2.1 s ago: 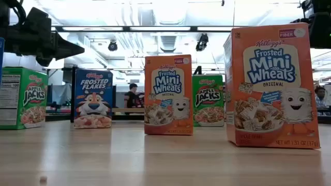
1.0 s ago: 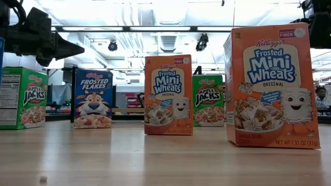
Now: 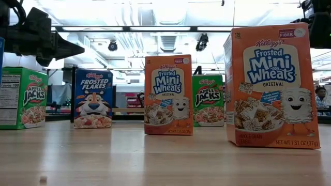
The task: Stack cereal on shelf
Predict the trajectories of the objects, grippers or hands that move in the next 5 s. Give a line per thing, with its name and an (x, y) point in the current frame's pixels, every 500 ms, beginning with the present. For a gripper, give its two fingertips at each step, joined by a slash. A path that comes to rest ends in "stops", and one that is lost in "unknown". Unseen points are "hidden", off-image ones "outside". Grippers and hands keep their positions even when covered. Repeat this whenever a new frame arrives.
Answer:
robot's left gripper: (83, 50)/(83, 50) (83, 45)/(83, 45) (83, 40)/(83, 40) (81, 30)/(81, 30) outside outside outside outside (128, 17)/(128, 17) (113, 22)/(113, 22) (105, 38)/(103, 34)
robot's right gripper: (256, 42)/(256, 42) (257, 33)/(257, 33) (259, 19)/(259, 19) (259, 16)/(259, 16) (265, 2)/(265, 2) outside outside outside outside outside outside

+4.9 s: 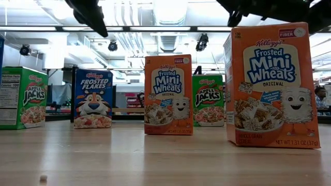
blue Frosted Flakes box: (94, 98) (94, 98) (94, 98) (95, 96) (96, 94) (106, 83) (127, 57) (132, 65) (130, 75) (127, 86) (125, 90)
robot's left gripper: (104, 36)/(103, 33) (96, 63)/(94, 59) (95, 70)/(95, 68) (94, 76)/(93, 74) (93, 76)/(93, 74) (104, 58)/(102, 57) (126, 34)/(124, 35) (130, 50)/(127, 50) (128, 58)/(127, 58) (129, 76)/(128, 78) (126, 61)/(125, 61)

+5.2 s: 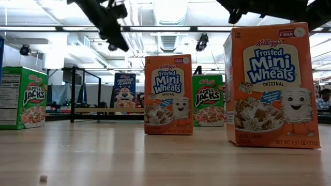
blue Frosted Flakes box: (125, 90) (125, 90) (125, 90) (125, 90) (125, 90) (125, 90) (125, 90) (125, 90) (125, 90) (127, 86) (137, 80)
robot's left gripper: (126, 49)/(127, 48) (129, 38)/(129, 33) (128, 43)/(129, 37) (128, 45)/(130, 40) (130, 48)/(131, 46) (127, 56)/(128, 54) (124, 65)/(123, 63) (127, 69)/(126, 70) (127, 77)/(126, 78) (127, 77)/(125, 78) (135, 63)/(134, 64)
robot's right gripper: outside outside outside outside (202, 8)/(202, 8) (203, 7)/(203, 7) outside outside outside outside (206, 1)/(206, 1)

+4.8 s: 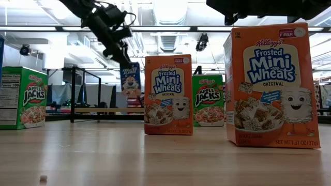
blue Frosted Flakes box: (130, 80) (146, 82) (144, 89) (140, 92) stops
robot's left gripper: (132, 65)/(130, 66) (146, 68)/(145, 68) (144, 76)/(143, 77) (141, 80)/(140, 81) (141, 81)/(139, 82) (141, 76)/(138, 77) (145, 59)/(143, 54) (148, 39)/(142, 29) (144, 24)/(130, 8) (109, 47)/(102, 27) (44, 53)/(52, 52)
robot's right gripper: (206, 1)/(206, 1) (206, 1)/(206, 1) (206, 1)/(206, 1) (206, 1)/(206, 1) (206, 1)/(206, 1) (206, 2)/(206, 2) (206, 3)/(206, 3) (214, 5)/(214, 5) (231, 7)/(231, 7) (239, 3)/(239, 3) outside

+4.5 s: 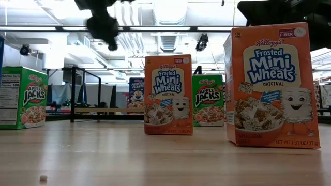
green Apple Jacks box: (23, 98) (23, 98) (23, 98) (23, 98) (23, 98) (24, 98) (46, 80) (99, 42) (107, 61) (104, 68) (104, 70)
robot's left gripper: (109, 47)/(102, 27) (44, 53)/(52, 52) (31, 60)/(47, 57) (25, 67)/(41, 65) (24, 74)/(41, 73) (23, 79)/(37, 78) (39, 65)/(47, 63) (95, 26)/(93, 23) (106, 47)/(103, 47) (105, 55)/(101, 55) (105, 57)/(101, 58)
robot's right gripper: (239, 3)/(239, 3) outside (232, 0)/(232, 0) (231, 0)/(231, 0) (231, 0)/(231, 0) (231, 0)/(231, 1) (231, 1)/(231, 1) (231, 2)/(231, 2) (231, 5)/(231, 5) outside outside

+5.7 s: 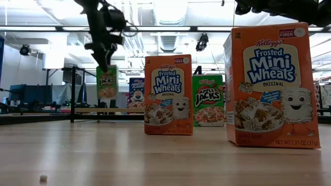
green Apple Jacks box: (108, 82) (110, 88) (111, 92) stops
robot's left gripper: (108, 71)/(105, 72) (111, 80)/(108, 81) (112, 80)/(109, 82) (112, 79)/(109, 81) (111, 73)/(108, 76) (126, 53)/(125, 51) (135, 31)/(131, 26) (117, 26)/(116, 24) (113, 29)/(113, 28) stops
robot's right gripper: outside outside outside outside outside outside (217, 1)/(217, 1) (201, 18)/(201, 18) (207, 36)/(207, 36) (228, 60)/(228, 60) (229, 68)/(229, 68)

